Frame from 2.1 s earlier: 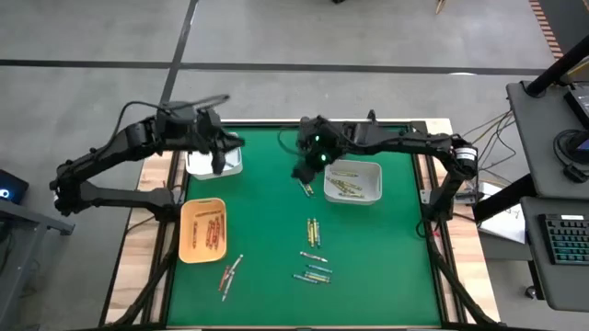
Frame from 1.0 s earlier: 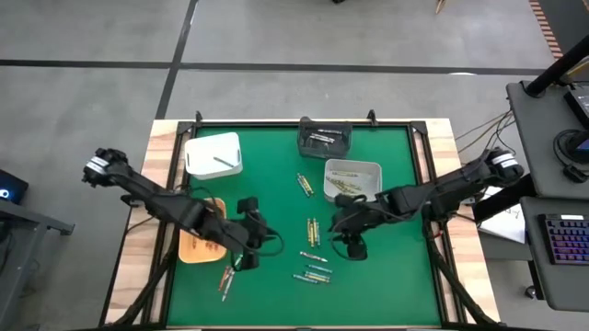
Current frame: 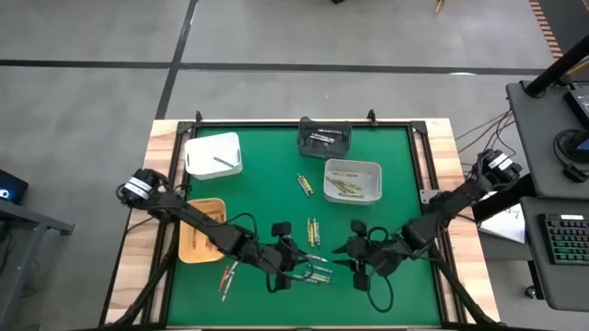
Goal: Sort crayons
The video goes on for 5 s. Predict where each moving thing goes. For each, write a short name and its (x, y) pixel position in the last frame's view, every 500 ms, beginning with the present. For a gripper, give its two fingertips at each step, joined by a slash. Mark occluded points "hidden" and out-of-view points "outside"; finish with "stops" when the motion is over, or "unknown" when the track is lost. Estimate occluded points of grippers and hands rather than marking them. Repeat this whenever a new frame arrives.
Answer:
white crayon: (313, 257) (313, 257) (313, 257) (313, 257) (313, 255) (310, 250) (297, 231) (286, 205) (291, 210) (291, 210) (288, 198)
robot's left gripper: (306, 256)/(306, 261) (306, 253)/(306, 262) (306, 248)/(305, 256) (304, 251)/(303, 257) (303, 253)/(303, 253) (299, 254)/(299, 254) (291, 230)/(291, 230) (283, 207)/(283, 207) (288, 211)/(288, 211) (288, 211)/(288, 211) (276, 202)/(278, 210)
robot's right gripper: (334, 262)/(334, 254) (326, 261)/(327, 254) (324, 262)/(325, 255) (323, 262)/(324, 255) (323, 262)/(324, 255) (330, 272)/(330, 265) (321, 241)/(322, 233) (307, 216)/(307, 208) (302, 217)/(302, 202) (282, 211)/(282, 200) (283, 198)/(283, 197)

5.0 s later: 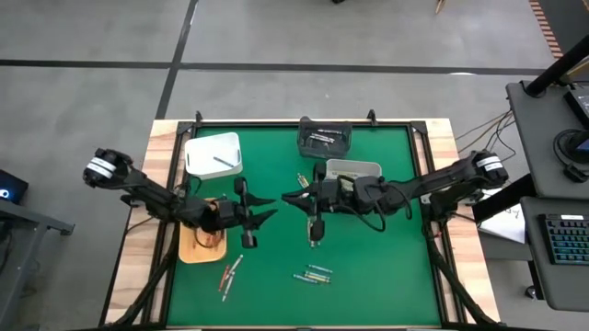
white crayon: (288, 198) hidden hidden hidden hidden (333, 146) stops
robot's left gripper: (276, 202)/(278, 210) (257, 186)/(260, 199) (251, 171)/(257, 182) (261, 182)/(266, 191) (270, 218)/(274, 229) (244, 248)/(250, 257) (239, 263)/(245, 272) (238, 252)/(244, 261) stops
robot's right gripper: (283, 198)/(283, 197) (316, 139)/(316, 139) (322, 128)/(324, 127) (307, 124)/(312, 119) (310, 180)/(313, 174) (320, 216)/(322, 209) (316, 222)/(316, 216) stops

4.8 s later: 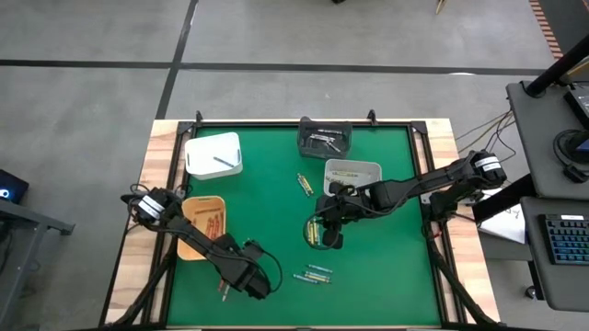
white crayon: hidden hidden hidden (283, 233) (295, 234) (296, 231) (296, 227) (296, 222) (289, 203) (269, 167) (249, 156)
orange crayon: (224, 278) (219, 274) (215, 271) stops
robot's left gripper: (236, 253)/(241, 261) (239, 257)/(241, 260) (264, 248)/(264, 248) (284, 228)/(284, 228) (298, 233)/(298, 233) (299, 230)/(299, 230) (300, 222)/(300, 222) (298, 218)/(300, 223) (289, 211)/(292, 223) (256, 170)/(262, 182) (252, 171)/(258, 181)
robot's right gripper: (316, 222)/(317, 218) (316, 222)/(317, 218) (325, 223)/(325, 219) (321, 217)/(320, 213) (313, 219)/(313, 214) (304, 234)/(303, 222) (289, 229)/(289, 220) (287, 224)/(287, 224) (299, 209)/(299, 209) (317, 150)/(317, 150) (317, 135)/(317, 135)

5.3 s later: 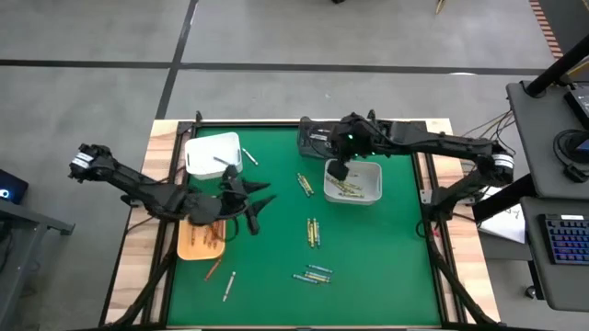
robot's left gripper: (271, 184)/(275, 193) (283, 156)/(285, 164) (273, 157)/(273, 164) (267, 159)/(266, 167) (259, 162)/(258, 173) (259, 153)/(258, 164) (258, 155)/(256, 167) (261, 153)/(260, 165) (262, 124)/(266, 138) (247, 125)/(254, 135) (239, 126)/(245, 136)
robot's right gripper: (327, 149)/(327, 149) (329, 164)/(329, 164) (333, 170)/(333, 170) (333, 172)/(333, 172) (330, 170)/(330, 170) (328, 169)/(328, 169) (327, 170)/(327, 169) (326, 169)/(326, 169) (290, 153)/(290, 153) (266, 140)/(266, 140) (259, 147)/(259, 146)

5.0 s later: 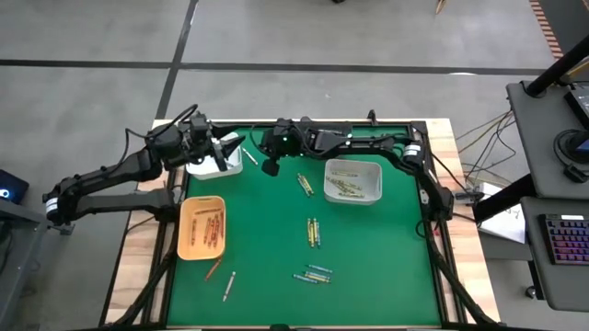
robot's left gripper: (239, 126)/(245, 136) (239, 126)/(245, 136) (239, 126)/(245, 137) (239, 126)/(245, 137) (244, 128)/(251, 139) (258, 128)/(265, 138) (265, 147)/(267, 160) (262, 156)/(263, 168) (253, 156)/(253, 168) (249, 150)/(251, 161) (248, 148)/(249, 159)
robot's right gripper: (259, 147)/(259, 146) (251, 157)/(254, 150) (251, 162)/(254, 154) (252, 163)/(255, 155) (264, 167)/(264, 160) (319, 177)/(319, 170) (329, 183)/(328, 177) (328, 184)/(327, 177) stops

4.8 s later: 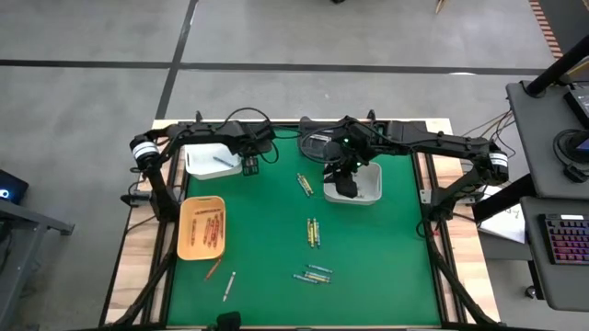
robot's left gripper: (248, 147)/(250, 158) (249, 150)/(250, 161) (251, 153)/(251, 160) (257, 154)/(257, 154) (278, 147)/(278, 147) (290, 165)/(290, 165) (289, 178)/(289, 178) (301, 177)/(301, 177) (300, 175)/(300, 175) (299, 171)/(299, 174) (293, 133)/(295, 136)
robot's right gripper: (324, 182)/(324, 176) (324, 182)/(323, 175) (322, 181)/(322, 175) (320, 180)/(320, 173) (317, 185)/(316, 179) (299, 179)/(298, 173) (292, 180)/(291, 171) (289, 176)/(289, 166) (289, 169)/(289, 169) (290, 165)/(290, 164) (309, 122)/(309, 122)

